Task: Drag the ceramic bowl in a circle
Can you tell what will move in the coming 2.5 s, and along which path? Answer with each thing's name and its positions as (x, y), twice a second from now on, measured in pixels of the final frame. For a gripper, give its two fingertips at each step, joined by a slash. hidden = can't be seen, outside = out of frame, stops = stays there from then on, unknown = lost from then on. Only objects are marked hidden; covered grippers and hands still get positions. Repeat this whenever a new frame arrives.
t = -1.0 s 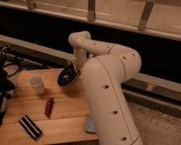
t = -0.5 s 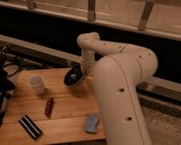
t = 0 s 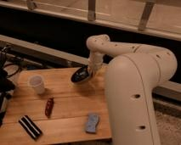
dark ceramic bowl: (82, 75) (74, 76) (70, 76) (66, 76) (64, 76) (63, 76)
robot's right gripper: (92, 78)/(94, 78) (84, 77)/(86, 77) (81, 77)/(82, 77) (76, 76)/(78, 76) (74, 75)/(75, 75) (72, 75)/(74, 75)

